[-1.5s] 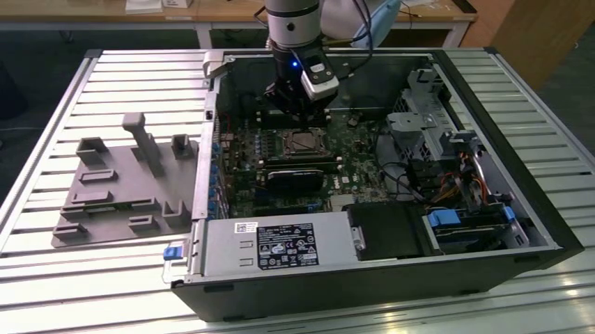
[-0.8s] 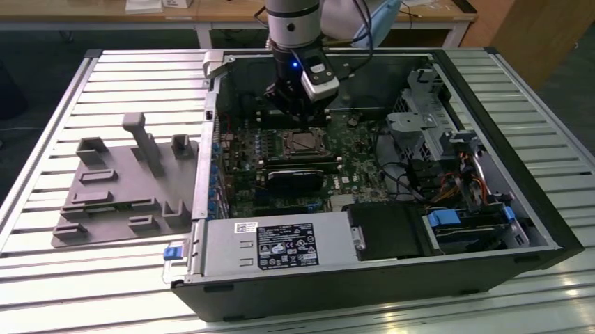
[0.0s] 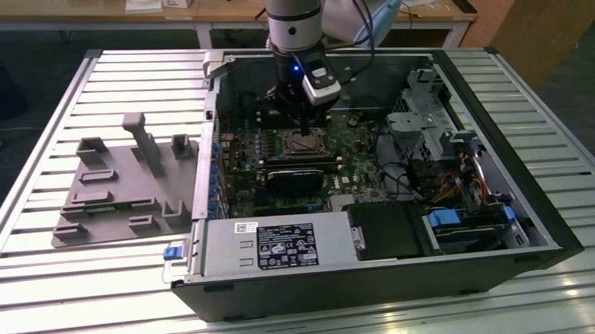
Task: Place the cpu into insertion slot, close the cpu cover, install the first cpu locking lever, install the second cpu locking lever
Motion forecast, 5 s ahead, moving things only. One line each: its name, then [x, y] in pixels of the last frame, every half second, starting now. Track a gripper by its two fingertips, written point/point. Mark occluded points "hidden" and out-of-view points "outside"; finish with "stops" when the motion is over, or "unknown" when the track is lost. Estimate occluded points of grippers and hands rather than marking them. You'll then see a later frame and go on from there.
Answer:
gripper: [305, 136]/[305, 136] [306, 139]/[305, 139] [306, 141]/[306, 141] [307, 144]/[306, 144] [307, 145]/[306, 145] [307, 145]/[306, 145] [307, 147]/[306, 147] stops

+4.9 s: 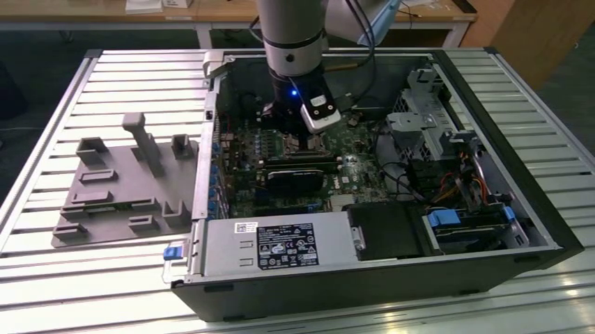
gripper: [303, 149]/[303, 149] [301, 150]/[301, 150] [299, 151]/[299, 151] [299, 152]/[299, 152] [298, 152]/[298, 152] [297, 152]/[296, 152] [295, 153]/[295, 153] [295, 154]/[295, 154] [294, 155]/[293, 155] stops

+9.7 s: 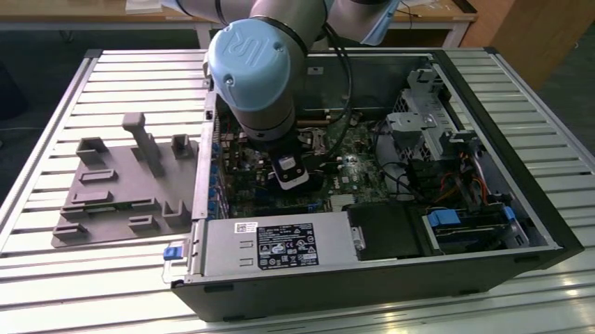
gripper: [281, 156]/[280, 156] [281, 157]/[280, 157] [281, 157]/[280, 157] [281, 156]/[280, 156] [281, 153]/[280, 153] [281, 152]/[281, 152] [283, 154]/[283, 154] [288, 154]/[288, 154] [295, 154]/[294, 154] [301, 153]/[301, 153] [303, 150]/[302, 150]

